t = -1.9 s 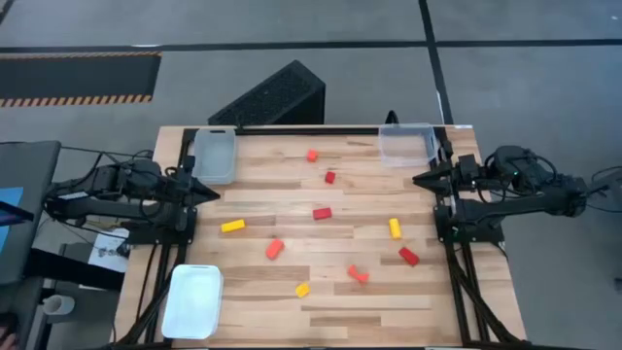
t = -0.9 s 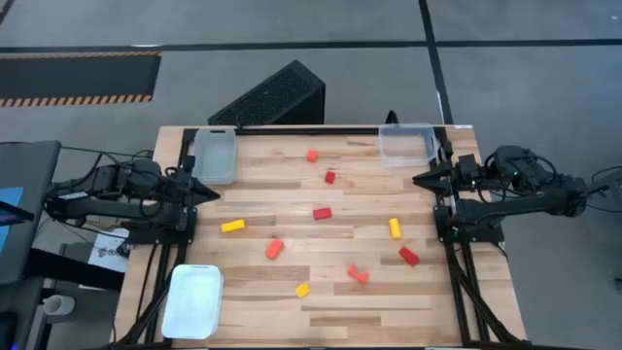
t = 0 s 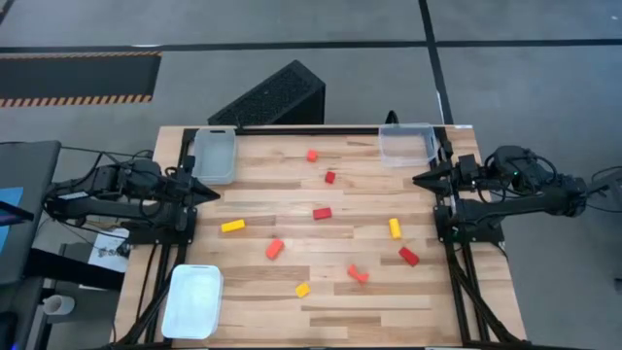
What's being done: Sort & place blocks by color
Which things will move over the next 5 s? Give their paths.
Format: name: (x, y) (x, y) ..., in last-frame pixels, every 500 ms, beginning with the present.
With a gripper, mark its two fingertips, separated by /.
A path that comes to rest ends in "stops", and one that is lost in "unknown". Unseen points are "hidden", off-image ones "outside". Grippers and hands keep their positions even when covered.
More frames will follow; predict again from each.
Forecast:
robot's left gripper: (220, 197)/(220, 197) (222, 194)/(222, 194) (219, 161)/(219, 161) (220, 164)/(220, 164) (223, 169)/(223, 169) (222, 165)/(222, 165) (220, 158)/(220, 158) (218, 153)/(218, 153) stops
robot's right gripper: (412, 184)/(412, 179) (412, 184)/(412, 179) (412, 183)/(412, 178) (412, 183)/(412, 178) (410, 179)/(410, 175) (373, 187)/(374, 183) (364, 181)/(368, 171) (338, 177)/(346, 162) (321, 178)/(329, 163) (325, 179)/(331, 164) (330, 183)/(334, 167)

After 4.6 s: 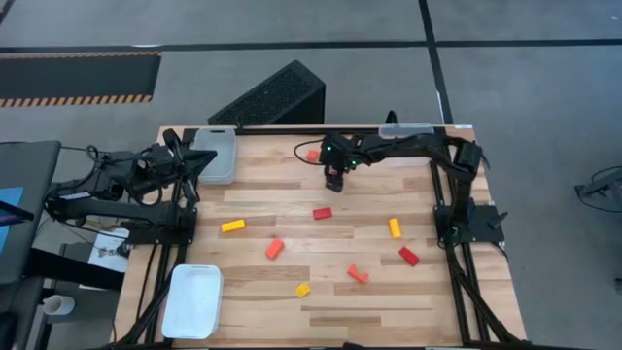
red cube: (330, 177) (330, 177) (330, 177) (331, 177) hidden hidden hidden hidden hidden hidden (393, 139)
robot's right gripper: (327, 180)/(332, 164) (330, 183)/(333, 167) (331, 180)/(333, 169) (336, 180)/(338, 173) (351, 146)/(355, 139) (381, 127)/(387, 122) (393, 142)/(399, 139) (391, 146)/(398, 142) (389, 142)/(399, 135) (369, 147)/(377, 139) (339, 183)/(343, 171)

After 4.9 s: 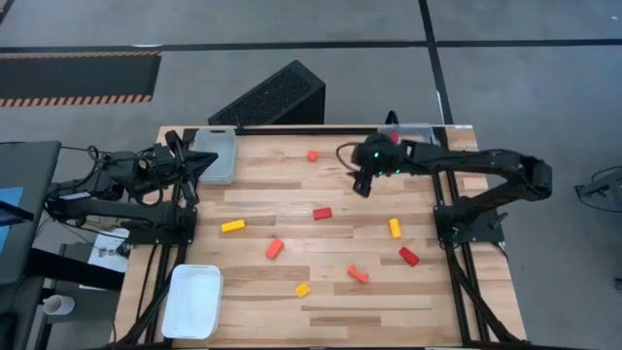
robot's left gripper: (219, 155)/(219, 155) (219, 155)/(219, 155) (219, 154)/(219, 154) (219, 155)/(219, 155) (220, 159)/(220, 159) (229, 162)/(229, 162) (250, 174)/(252, 180) (233, 194)/(240, 206) (231, 210)/(236, 223) (235, 220)/(237, 235) (235, 226)/(235, 240)
robot's right gripper: (345, 177)/(349, 165) (325, 194)/(329, 179) (314, 168)/(321, 155) (309, 165)/(316, 151) (318, 174)/(324, 160) (320, 206)/(322, 189) (330, 198)/(335, 180) (343, 191)/(350, 174) stops

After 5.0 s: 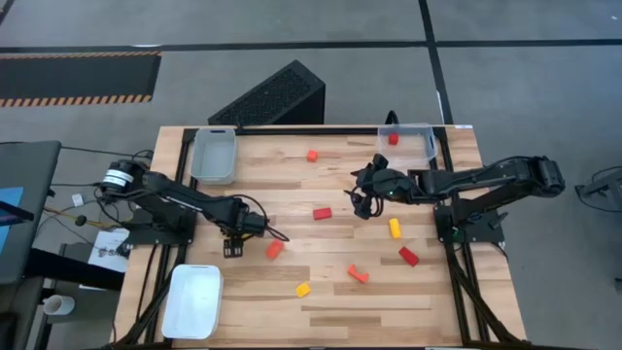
long yellow block: (238, 233) (237, 232) (232, 208) (226, 184) (218, 160) (217, 156) (224, 157) (225, 157) (225, 158) (225, 158) hidden
robot's left gripper: (235, 226)/(235, 240) (240, 231)/(240, 236) (230, 226)/(230, 231) (231, 197)/(232, 202) (214, 152)/(217, 155) (218, 149)/(222, 151) (222, 153)/(226, 154) (222, 153)/(230, 156) (220, 139)/(228, 143) (231, 126)/(236, 132) (257, 152)/(260, 160)

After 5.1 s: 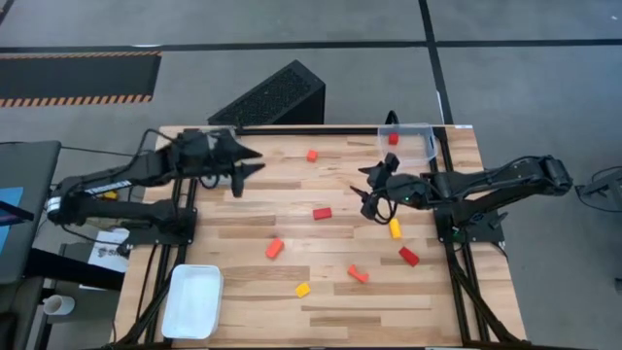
orange cube: (312, 156) (312, 156) (312, 156) (312, 156) (312, 156) (312, 156) hidden hidden hidden hidden (226, 233)
robot's left gripper: (264, 159)/(267, 167) (276, 186)/(276, 196) (288, 201)/(289, 210) (295, 161)/(302, 175) (306, 146)/(317, 159) (305, 144)/(318, 154) (304, 151)/(317, 161) (303, 154)/(307, 157) (299, 163)/(302, 168) (269, 187)/(271, 194) (217, 240)/(218, 247)
robot's right gripper: (350, 188)/(359, 171) (351, 205)/(359, 187) (350, 219)/(357, 201) (350, 227)/(357, 210) (353, 240)/(359, 223) (354, 244)/(360, 226) (354, 244)/(360, 226) (354, 244)/(360, 226) (356, 243)/(362, 225) (356, 241)/(361, 223) (354, 237)/(360, 219)

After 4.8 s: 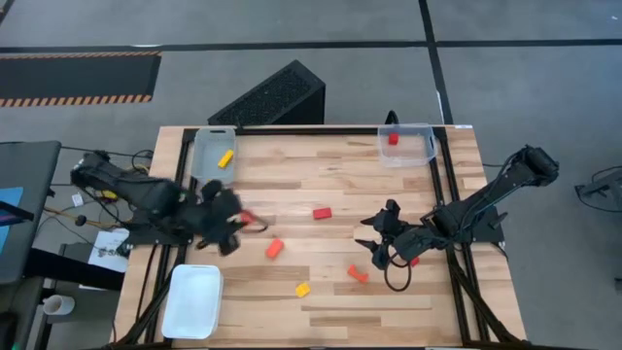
orange cube: (246, 217) (197, 258) (199, 265) (201, 273) hidden hidden (196, 285) stops
robot's left gripper: (239, 219)/(241, 226) (190, 258)/(192, 266) (190, 269)/(193, 276) (196, 274)/(198, 281) (193, 280)/(196, 290) (199, 277)/(202, 290) (237, 237)/(241, 254) (276, 252)/(273, 270) (285, 238)/(280, 255) stops
robot's right gripper: (355, 241)/(361, 222) (353, 234)/(360, 216) (353, 234)/(360, 216) (352, 234)/(359, 217) (352, 234)/(358, 217) (351, 232)/(358, 215) (347, 222)/(354, 205) (338, 209)/(343, 192) (324, 214)/(327, 198) (318, 223)/(319, 207) (321, 222)/(323, 207)

